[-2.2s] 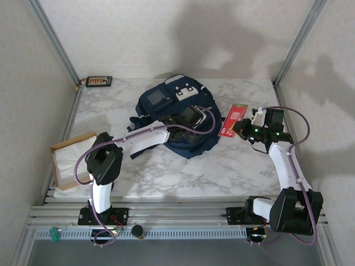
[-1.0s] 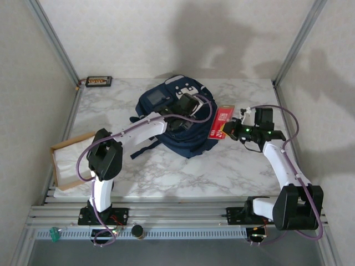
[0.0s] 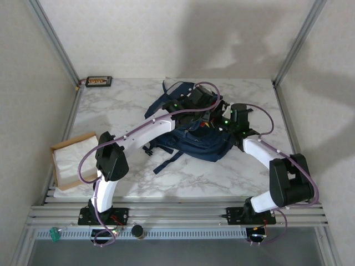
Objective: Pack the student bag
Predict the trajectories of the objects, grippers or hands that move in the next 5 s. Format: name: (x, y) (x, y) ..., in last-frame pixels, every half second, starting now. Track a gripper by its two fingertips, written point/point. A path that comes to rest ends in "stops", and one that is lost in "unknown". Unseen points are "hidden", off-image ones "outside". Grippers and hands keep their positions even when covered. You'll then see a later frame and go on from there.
robot's left gripper: (206, 111)/(206, 111) (206, 109)/(207, 109) (208, 110)/(208, 110) (209, 110)/(210, 110) (217, 118)/(222, 118) (180, 109)/(190, 107) (171, 125)/(180, 122) (170, 124)/(180, 121) (171, 125)/(180, 121) (171, 125)/(180, 122) (174, 128)/(182, 124)
robot's right gripper: (202, 117)/(202, 118) (203, 116)/(208, 123) (207, 121)/(207, 122) (212, 114)/(214, 117) (235, 115)/(239, 120) (210, 126)/(219, 129) (191, 144)/(198, 146) (193, 140)/(199, 142) (196, 139)/(199, 140) stops

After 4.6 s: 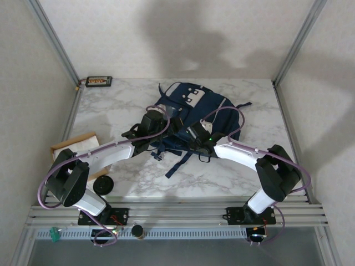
navy blue backpack: (196, 120) (196, 120) (195, 119) (194, 119) (189, 119) (186, 119) (186, 119) (183, 120) (172, 122) (165, 122) (164, 122)
robot's left gripper: (171, 125)/(180, 122) (176, 129)/(183, 125) (189, 129)/(191, 126) (185, 124)/(185, 124) (168, 122)/(172, 119) (186, 136)/(191, 130) (190, 140)/(192, 136) (188, 136)/(188, 135) (149, 130)/(149, 130) (138, 128)/(143, 123) (146, 140)/(152, 132)
robot's right gripper: (196, 142)/(199, 143) (198, 140)/(198, 141) (199, 140)/(199, 140) (209, 139)/(209, 139) (203, 140)/(204, 140) (203, 141)/(203, 141) (203, 141)/(203, 141) (206, 137)/(206, 137) (203, 129)/(204, 129) (195, 131)/(199, 131) (189, 133)/(196, 131)

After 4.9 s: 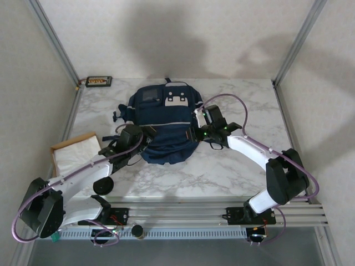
navy blue backpack: (164, 122) (164, 122) (164, 121) (164, 121) (162, 120) (160, 118) stops
robot's left gripper: (147, 139)/(152, 131) (157, 138)/(161, 130) (155, 133)/(155, 132) (150, 129)/(150, 129) (144, 127)/(144, 127) (143, 124)/(143, 124) (136, 123)/(137, 122) (133, 125)/(140, 120) (93, 128)/(111, 118) (94, 133)/(114, 126) (99, 129)/(118, 125)
robot's right gripper: (189, 134)/(195, 132) (190, 131)/(198, 129) (190, 135)/(194, 134) (190, 130)/(191, 130) (187, 125)/(187, 125) (185, 121)/(189, 120) (195, 120)/(202, 119) (191, 120)/(202, 118) (239, 119)/(259, 125) (238, 129)/(257, 132) (236, 128)/(255, 129)

